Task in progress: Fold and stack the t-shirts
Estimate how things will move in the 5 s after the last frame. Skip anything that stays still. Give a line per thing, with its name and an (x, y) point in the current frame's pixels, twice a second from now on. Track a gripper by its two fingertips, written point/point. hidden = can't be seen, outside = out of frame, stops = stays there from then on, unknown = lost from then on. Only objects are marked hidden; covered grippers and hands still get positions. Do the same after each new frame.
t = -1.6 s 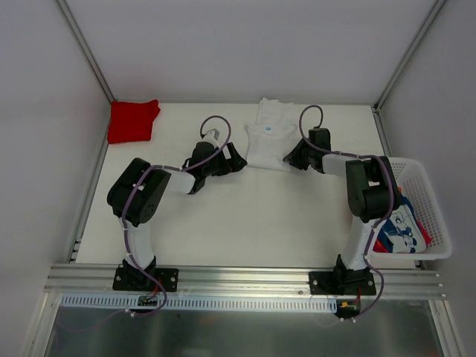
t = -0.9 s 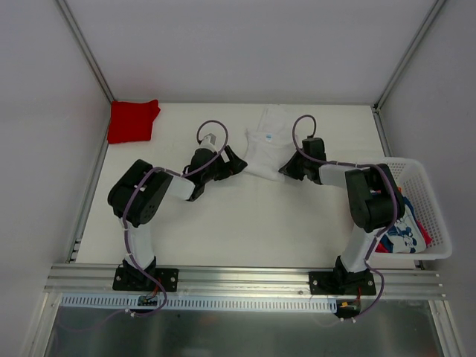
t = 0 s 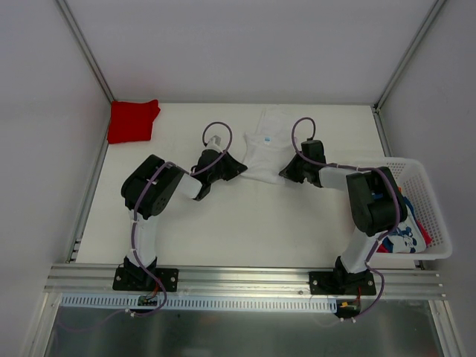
white t-shirt: (269, 148) (268, 169) (268, 189) (268, 189) (268, 180) (270, 177) (269, 174) (269, 172) (266, 172) stops
robot's left gripper: (246, 167)/(246, 167) (252, 189)/(252, 189) (247, 205)/(248, 205) (244, 200)/(244, 200) (248, 182)/(249, 182) (248, 173)/(249, 173) (250, 164)/(251, 164) (250, 166)/(251, 166) (250, 157)/(252, 157) (216, 130)/(239, 134) (210, 164)/(232, 167)
robot's right gripper: (281, 174)/(281, 174) (276, 195)/(276, 195) (287, 214)/(288, 214) (290, 205)/(290, 205) (291, 189)/(292, 189) (293, 179)/(293, 179) (290, 165)/(291, 165) (280, 159)/(302, 167) (286, 141)/(309, 149) (299, 135)/(315, 140) (274, 156)/(274, 156)

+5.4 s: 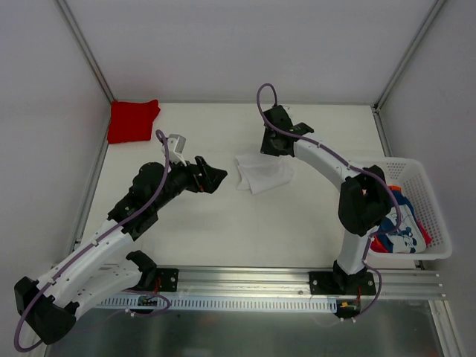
white t-shirt: (263, 173) (263, 172) (263, 171) (263, 169) (265, 165) stops
robot's left gripper: (204, 167)/(226, 171) (202, 170)/(225, 173) (204, 171)/(226, 174) (205, 175)/(227, 177) (208, 177)/(230, 180) (212, 181)/(233, 184) (223, 184)/(235, 176) (230, 169)/(241, 161) (251, 164)/(266, 159) (231, 151)/(251, 149) (226, 161)/(246, 158)
robot's right gripper: (267, 151)/(267, 151) (270, 152)/(270, 152) (272, 152)/(272, 152) (270, 150)/(270, 150) (268, 145)/(272, 146) (268, 111)/(292, 117) (321, 153)/(349, 161) (335, 184)/(362, 193) (332, 186)/(359, 196) (328, 191)/(354, 201) (328, 191)/(354, 200)

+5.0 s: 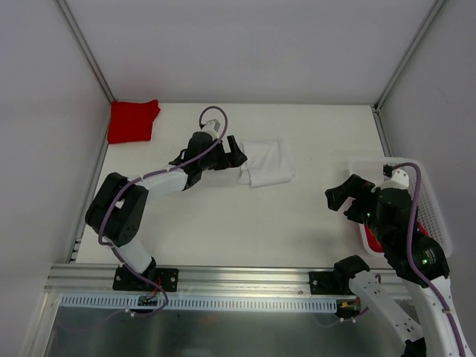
white t-shirt: (266, 163) (266, 163) (266, 163) (276, 163) (296, 164) (296, 165) (272, 173) (249, 160) (225, 147) (204, 135) (183, 126)
robot's left gripper: (226, 160)/(246, 157) (228, 170)/(247, 166) (234, 170)/(253, 166) (252, 167)/(270, 162) (281, 172)/(284, 171) (283, 174)/(284, 173) (255, 175)/(256, 175) (227, 170)/(228, 170) (210, 148)/(211, 149) (193, 137)/(194, 137) (172, 120)/(173, 121)
robot's right gripper: (328, 191)/(354, 200) (328, 191)/(354, 201) (328, 193)/(354, 203) (330, 193)/(356, 203) (335, 196)/(361, 207) (337, 198)/(364, 209) (333, 196)/(358, 207) (326, 193)/(351, 203) (321, 191)/(347, 200) (319, 187)/(344, 195) (310, 191)/(334, 197)

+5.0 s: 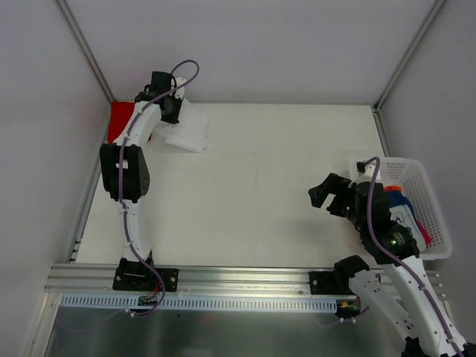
white t-shirt: (186, 127) (148, 115) (138, 116) (129, 119) stops
robot's left gripper: (175, 122)/(175, 122) (138, 108)/(139, 108) (127, 111)/(128, 111) (104, 122)/(105, 122) (100, 131)/(116, 127) (103, 127)/(123, 118) (109, 85)/(131, 78) (146, 93)/(169, 90) (109, 123)/(129, 113) (104, 128)/(122, 115) (94, 133)/(113, 121)
robot's right gripper: (310, 190)/(335, 197) (309, 199)/(333, 205) (305, 207)/(329, 213) (302, 207)/(325, 213) (302, 208)/(325, 214) (302, 209)/(325, 215) (305, 212)/(328, 219) (305, 206)/(329, 212) (319, 212)/(344, 220) (321, 215)/(346, 222) (322, 215)/(347, 222)

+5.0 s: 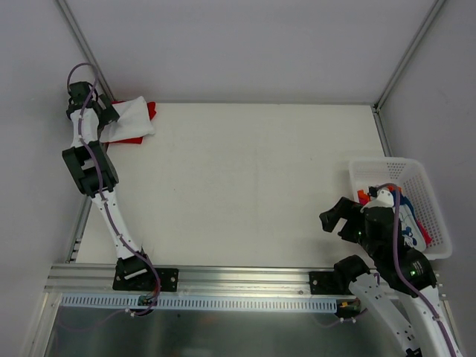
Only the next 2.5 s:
robot's left gripper: (94, 133)/(113, 121) (80, 134)/(101, 122) (103, 100)/(119, 86) (181, 111)/(189, 98) (135, 136)/(166, 134) (134, 173)/(164, 171)
robot's right gripper: (322, 215)/(347, 222) (321, 216)/(346, 223) (321, 217)/(345, 224) (322, 215)/(346, 221) (316, 212)/(341, 217) (302, 186)/(329, 185)

